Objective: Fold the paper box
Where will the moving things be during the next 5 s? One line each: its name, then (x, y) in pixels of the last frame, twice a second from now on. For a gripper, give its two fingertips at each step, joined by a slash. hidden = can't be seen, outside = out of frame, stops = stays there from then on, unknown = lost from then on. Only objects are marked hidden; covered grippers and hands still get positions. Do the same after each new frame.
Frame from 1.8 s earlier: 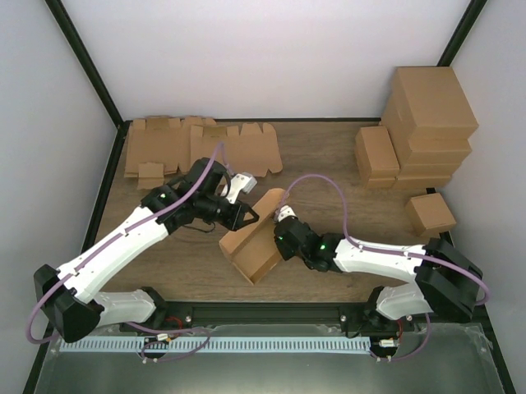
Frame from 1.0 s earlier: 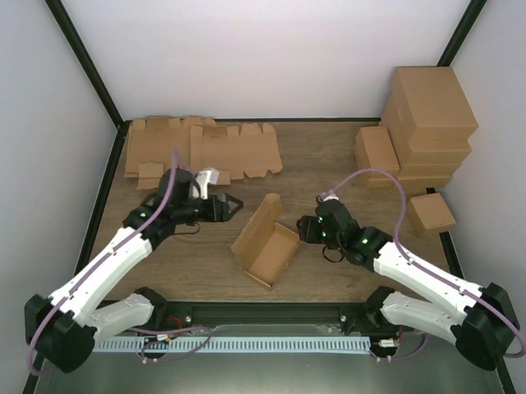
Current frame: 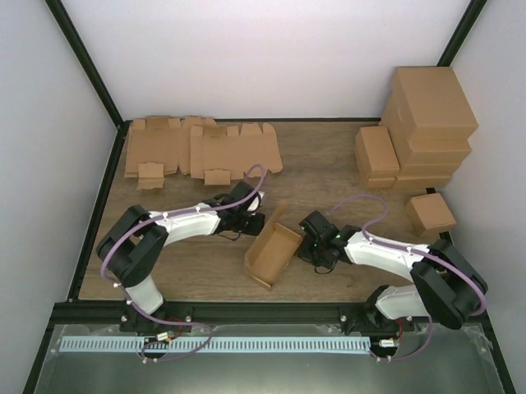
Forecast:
robot's left gripper: (262, 227)/(262, 227) (269, 231)/(269, 231) (271, 230)/(271, 230) (271, 227)/(271, 228) (270, 228)/(271, 228) (273, 228)/(273, 228) (279, 221)/(281, 221) (246, 197)/(264, 200) (215, 212)/(236, 215) (213, 215)/(234, 218) (228, 228)/(248, 234)
robot's right gripper: (305, 256)/(305, 256) (296, 248)/(297, 248) (295, 248)/(295, 248) (296, 247)/(297, 247) (305, 243)/(305, 243) (302, 239)/(302, 239) (307, 242)/(312, 243) (292, 226)/(310, 224) (289, 222)/(302, 217) (289, 224)/(299, 221) (289, 228)/(299, 225)

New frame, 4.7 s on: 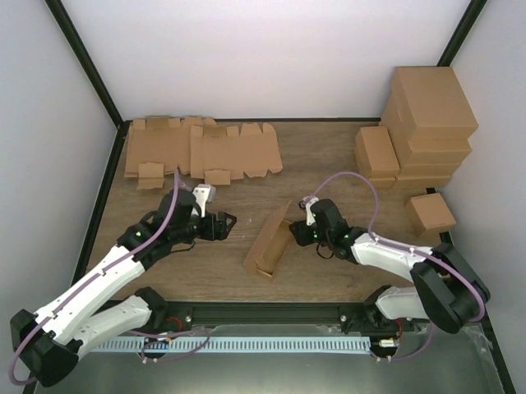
brown cardboard box with hinged lid: (270, 241) (267, 239) (265, 237) (267, 225) (268, 219) (266, 217) (264, 214) (263, 209) (263, 198) (268, 197) (272, 201)
robot's left gripper: (215, 217)/(236, 220) (230, 230)/(249, 236) (226, 221)/(247, 227) (217, 211)/(240, 217) (211, 219)/(237, 222) (213, 228)/(238, 232) (219, 223)/(240, 227) (230, 214)/(232, 215) (233, 209)/(233, 209) (240, 213)/(241, 213) (247, 220)/(248, 220)
robot's right gripper: (290, 227)/(300, 224) (288, 226)/(297, 223) (284, 219)/(290, 217) (299, 211)/(301, 211) (301, 216)/(316, 218) (283, 203)/(303, 197) (277, 197)/(297, 190) (275, 196)/(296, 189) (298, 192)/(320, 188) (294, 179)/(309, 175) (291, 177)/(304, 168)

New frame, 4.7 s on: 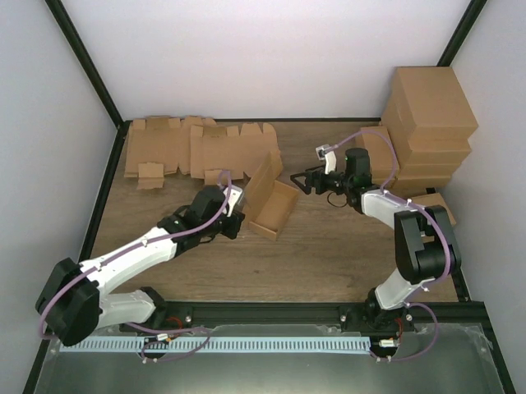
brown cardboard box with hinged lid: (270, 199) (273, 201) (275, 204) (275, 206) (273, 203) (274, 204) (274, 208) (275, 208) (272, 211) (267, 217) (262, 224)
robot's left gripper: (244, 216)/(244, 216) (248, 222)/(248, 222) (244, 222)/(244, 222) (241, 217)/(242, 218) (242, 203)/(243, 203) (247, 200)/(248, 200) (248, 203)/(249, 203) (243, 210)/(249, 211) (224, 203)/(251, 209) (240, 181)/(260, 195) (254, 200)/(262, 206)
robot's right gripper: (292, 177)/(307, 171) (291, 180)/(302, 170) (293, 180)/(297, 174) (296, 180)/(296, 180) (298, 189)/(298, 189) (301, 193)/(301, 193) (302, 197)/(303, 197) (301, 204)/(302, 204) (298, 204)/(299, 204) (290, 206)/(290, 206) (283, 208)/(285, 207)

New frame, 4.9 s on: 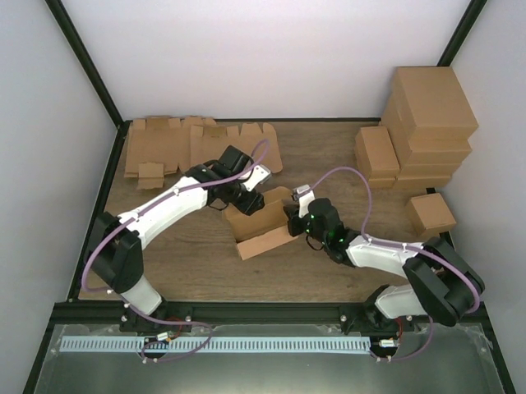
brown cardboard box with hinged lid: (262, 223) (262, 227) (262, 230) (265, 232) (266, 232) (268, 232) (268, 232) (264, 232) (263, 235) (269, 239) (273, 241)
robot's left gripper: (252, 197)/(262, 205) (257, 213)/(258, 214) (257, 214)/(257, 214) (257, 214)/(258, 214) (260, 216)/(260, 216) (264, 218)/(265, 218) (262, 217)/(263, 217) (255, 217)/(256, 217) (253, 217)/(254, 217) (271, 229)/(271, 229) (274, 228)/(275, 229)
robot's right gripper: (284, 208)/(285, 208) (280, 208)/(287, 204) (281, 212)/(300, 206) (293, 243)/(304, 241) (282, 249)/(290, 248) (281, 248)/(292, 246) (287, 238)/(301, 238) (282, 239)/(294, 241) (282, 241)/(292, 244) (281, 236)/(292, 242) (293, 222)/(301, 236)

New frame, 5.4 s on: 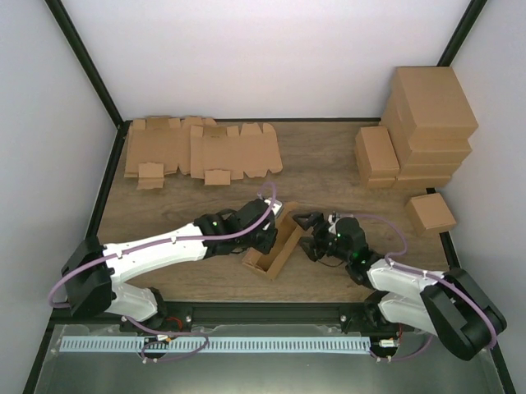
brown cardboard box with hinged lid: (274, 241) (271, 241) (270, 242) (266, 248) (263, 251) (266, 252) (268, 252) (268, 251) (270, 251) (275, 247) (278, 240)
robot's left gripper: (273, 232)/(274, 233) (273, 233)/(274, 234) (273, 236)/(274, 237) (273, 239)/(278, 242) (274, 250)/(282, 255) (273, 251)/(288, 261) (246, 233)/(265, 240) (226, 260)/(238, 258) (232, 258)/(239, 256) (239, 245)/(245, 243) (260, 210)/(268, 209)
robot's right gripper: (294, 215)/(299, 239) (293, 215)/(297, 235) (290, 215)/(297, 233) (291, 208)/(298, 224) (299, 218)/(309, 233) (294, 225)/(313, 235) (290, 214)/(311, 215) (277, 223)/(289, 222) (279, 231)/(288, 230) (288, 238)/(299, 237) (293, 250)/(305, 251)

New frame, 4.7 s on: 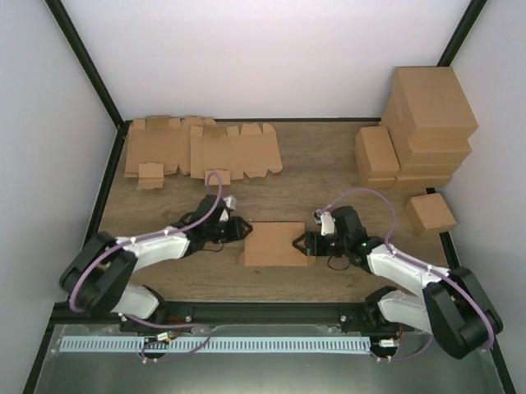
brown cardboard box with hinged lid: (277, 244) (278, 237) (279, 235) (279, 235) (279, 235) (280, 234) (285, 225) (295, 210) (291, 212) stops
robot's left gripper: (247, 230)/(253, 228) (262, 203)/(275, 203) (248, 214)/(263, 216) (237, 237)/(252, 238) (237, 239)/(251, 240) (237, 241)/(252, 241) (239, 238)/(253, 238) (253, 231)/(267, 231) (270, 216)/(280, 216) (267, 194)/(276, 193) (264, 193)/(272, 192)
robot's right gripper: (293, 244)/(304, 244) (294, 247)/(312, 248) (294, 219)/(314, 220) (289, 213)/(298, 214) (289, 214)/(294, 214) (291, 217)/(294, 217) (297, 213)/(299, 214) (298, 211)/(301, 212) (302, 202)/(307, 204) (309, 199)/(322, 200) (294, 221)/(313, 219)

